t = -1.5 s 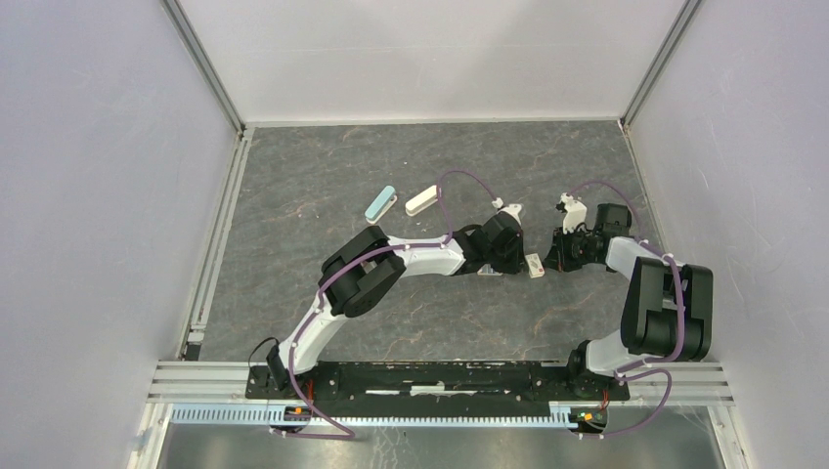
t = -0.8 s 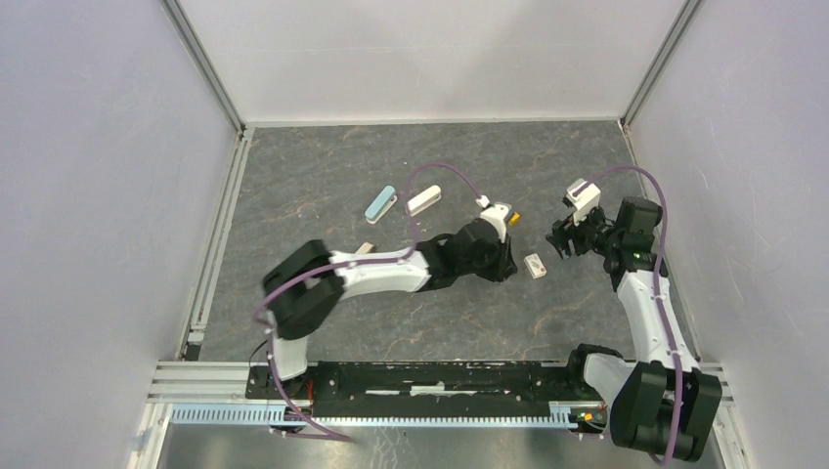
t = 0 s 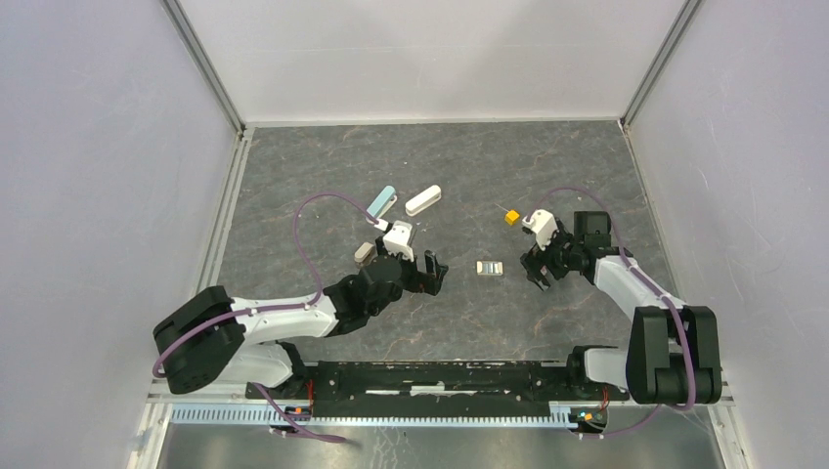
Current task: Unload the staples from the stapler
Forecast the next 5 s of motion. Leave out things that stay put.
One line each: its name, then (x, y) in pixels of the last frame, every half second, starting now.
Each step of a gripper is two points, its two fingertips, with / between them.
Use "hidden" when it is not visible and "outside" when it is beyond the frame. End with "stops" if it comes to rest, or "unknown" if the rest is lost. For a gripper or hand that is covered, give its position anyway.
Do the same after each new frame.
white staple box sleeve: (535, 266) (532, 266) (530, 266) (525, 268) (518, 269) (515, 269) stops
robot's left gripper: (415, 256)/(445, 265) (419, 259)/(449, 267) (423, 261)/(452, 270) (424, 261)/(453, 270) (427, 263)/(455, 272) (429, 266)/(456, 273) (436, 275)/(458, 278) (451, 271)/(468, 272) (456, 269)/(473, 270) (462, 266)/(477, 267) (470, 264)/(479, 264)
robot's right gripper: (528, 276)/(548, 251) (529, 273)/(545, 255) (529, 273)/(537, 260) (523, 276)/(526, 265) (520, 275)/(520, 264) (515, 274)/(513, 263) stops

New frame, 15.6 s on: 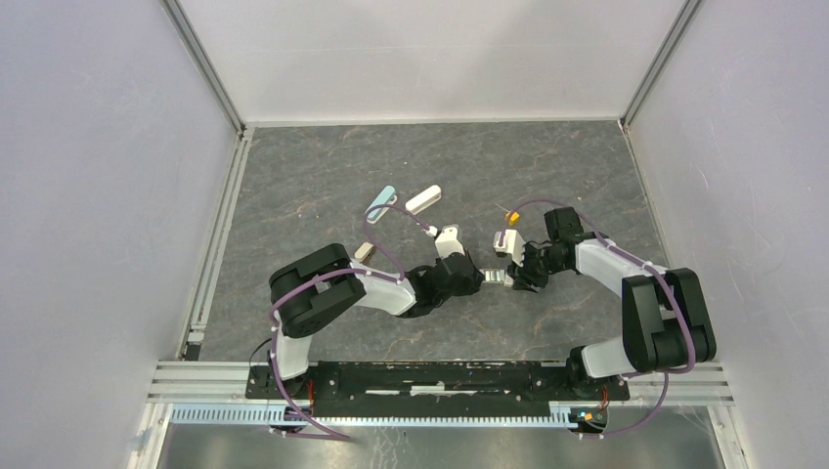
robot's right gripper: (512, 286)/(514, 275) (511, 284)/(512, 272) (511, 284)/(511, 272) (510, 284)/(510, 272) (509, 287)/(508, 274) (506, 288)/(507, 276) (509, 292)/(512, 268) (532, 267)/(536, 262) (539, 272)/(540, 271) (534, 272)/(535, 271) (532, 272)/(533, 271)

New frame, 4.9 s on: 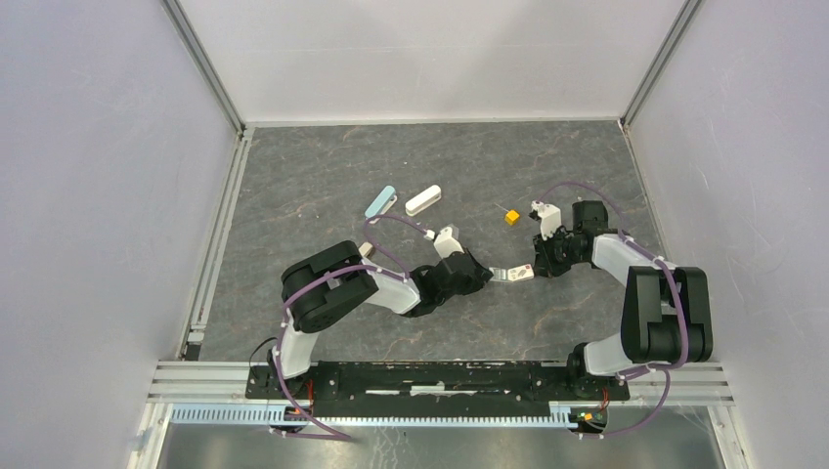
robot's right gripper: (532, 272)/(533, 271) (531, 273)/(533, 272) (531, 277)/(532, 277) (529, 284)/(530, 283) (529, 289)/(530, 288) (535, 283)/(538, 282) (538, 268)/(540, 267) (530, 267)/(531, 266) stops

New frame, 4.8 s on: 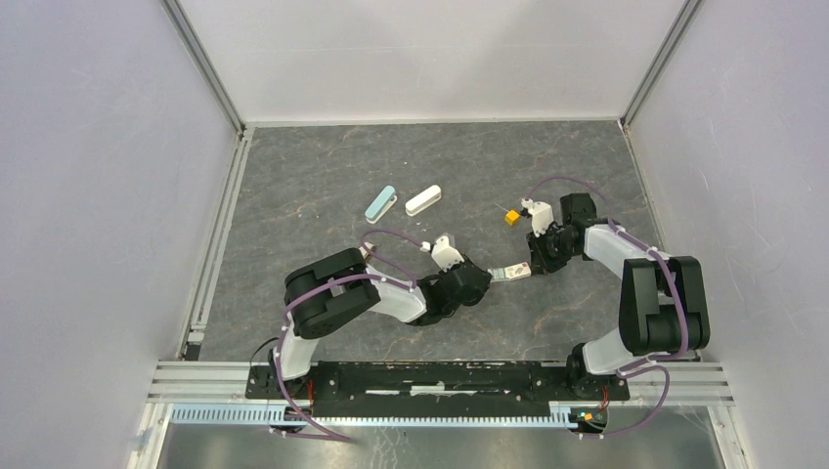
robot's left gripper: (488, 276)/(489, 275) (490, 277)/(492, 275) (493, 279)/(499, 276) (491, 275)/(502, 272) (486, 275)/(489, 275) (490, 279)/(492, 279) (495, 279)/(497, 279) (498, 279)/(499, 279) (472, 276)/(476, 275) (384, 213)/(417, 216) (327, 224)/(359, 230)
robot's right gripper: (531, 271)/(533, 270) (529, 274)/(531, 273) (525, 281)/(526, 280) (528, 279)/(530, 278) (528, 279)/(530, 278) (528, 279)/(530, 278) (528, 279)/(530, 278) (526, 280)/(528, 279) (548, 269)/(551, 268) (560, 211)/(593, 185) (544, 199)/(574, 170)

